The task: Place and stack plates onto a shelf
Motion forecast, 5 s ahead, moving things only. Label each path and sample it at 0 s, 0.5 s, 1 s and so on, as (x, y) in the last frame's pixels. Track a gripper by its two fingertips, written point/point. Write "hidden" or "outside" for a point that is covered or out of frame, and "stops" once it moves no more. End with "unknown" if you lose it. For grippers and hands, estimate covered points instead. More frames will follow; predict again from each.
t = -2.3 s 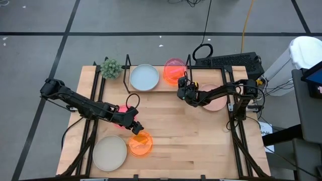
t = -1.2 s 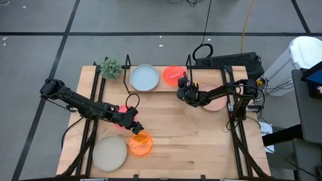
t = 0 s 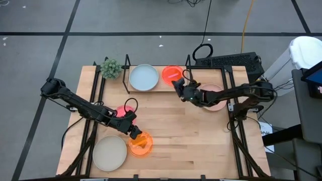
robot's left gripper: (138, 129)/(142, 132) (137, 129)/(141, 133) (137, 131)/(140, 135) (138, 129)/(142, 132) (138, 128)/(142, 130) (124, 148)/(129, 151) (121, 136)/(120, 144) (120, 133)/(118, 139) (117, 135)/(116, 138) (117, 136)/(117, 137) (119, 135)/(119, 135)
robot's right gripper: (172, 82)/(174, 86) (178, 103)/(182, 104) (187, 115)/(192, 115) (201, 114)/(205, 110) (204, 114)/(206, 107) (200, 117)/(201, 110) (199, 121)/(200, 114) (199, 123)/(201, 117) (198, 124)/(200, 117) (196, 123)/(198, 117) (193, 121)/(195, 117)

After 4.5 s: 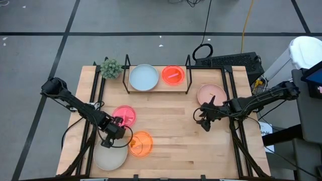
light grey plate: (111, 153) (112, 153) (129, 142) (144, 108) (156, 80) (157, 73) (157, 68) (155, 70) (153, 72) (150, 74) (145, 76)
robot's left gripper: (117, 136)/(117, 137) (119, 135)/(119, 135) (128, 123)/(128, 124) (138, 96)/(138, 96) (140, 79)/(141, 79) (144, 85)/(145, 85) (147, 79)/(147, 79) (143, 77)/(143, 77) (145, 79)/(145, 78) (139, 84)/(139, 83) (133, 86)/(134, 85)
robot's right gripper: (196, 123)/(198, 117) (193, 121)/(195, 117) (192, 121)/(195, 117) (192, 121)/(195, 117) (192, 121)/(194, 116) (194, 118)/(196, 112) (199, 116)/(201, 111) stops

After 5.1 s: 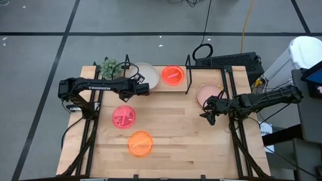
robot's left gripper: (133, 85)/(134, 84) (132, 84)/(133, 83) (132, 86)/(135, 83) (132, 87)/(137, 83) (141, 87)/(147, 87) (144, 113)/(147, 117) (134, 123)/(136, 128) (129, 130)/(131, 137) (119, 134)/(121, 140) (122, 144)/(125, 146) (125, 138)/(129, 140)
robot's right gripper: (200, 115)/(202, 110) (200, 115)/(202, 110) (200, 115)/(201, 110) (199, 115)/(201, 110) (196, 116)/(199, 112) (186, 115)/(188, 115) (175, 121)/(178, 121) (160, 129)/(164, 129) (156, 137)/(160, 136) (154, 138)/(159, 138) (154, 140)/(158, 140)

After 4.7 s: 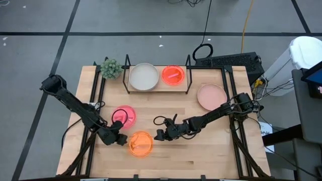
translucent orange plate: (140, 144) (140, 144) (140, 144) (141, 144) (142, 144) (145, 144) (152, 136) (154, 131) stops
robot's left gripper: (124, 142)/(127, 143) (125, 137)/(129, 139) (126, 137)/(130, 140) (129, 140)/(132, 142) (131, 139)/(131, 139) (134, 139)/(134, 139) (142, 130)/(142, 130) (144, 125)/(144, 125) stops
robot's right gripper: (154, 138)/(159, 138) (154, 140)/(158, 140) (154, 140)/(158, 140) (154, 140)/(158, 140) (154, 140)/(158, 140) (159, 129)/(164, 128) (164, 126)/(169, 125) (167, 126)/(170, 125) (168, 127)/(171, 126) (165, 129)/(168, 128) (166, 128)/(167, 128)

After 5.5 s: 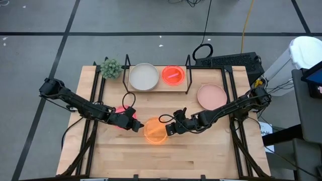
translucent orange plate: (156, 131) (156, 135) (156, 124) (164, 100) (169, 82) (170, 71) (172, 67) (173, 65) (173, 67) (172, 72) (171, 75)
robot's left gripper: (144, 126)/(144, 126) (143, 124)/(147, 126) (137, 112)/(139, 115) (133, 104)/(135, 107) (133, 101)/(135, 103) (133, 100)/(136, 101) stops
robot's right gripper: (168, 128)/(168, 128) (169, 132)/(169, 132) (169, 127)/(169, 127) (173, 107)/(173, 107) (176, 88)/(176, 88) (173, 83)/(173, 83) (176, 77)/(176, 77) (176, 77)/(176, 77) (176, 79)/(176, 79) stops

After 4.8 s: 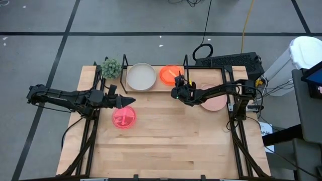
robot's left gripper: (134, 99)/(136, 100) (134, 99)/(136, 100) (133, 101)/(135, 102) (131, 100)/(134, 102) (125, 98)/(130, 99) (123, 98)/(128, 98) (118, 98)/(124, 98) (118, 92)/(122, 93) (120, 85)/(122, 85) (125, 80)/(127, 81) (123, 75)/(126, 75)
robot's right gripper: (177, 79)/(177, 80) (175, 78)/(176, 81) (178, 83)/(179, 86) (186, 83)/(186, 86) (186, 82)/(187, 84) (185, 82)/(185, 82) (186, 81)/(186, 81) (187, 80)/(187, 80) (187, 79)/(187, 79) (186, 81)/(186, 81) (181, 82)/(181, 82)

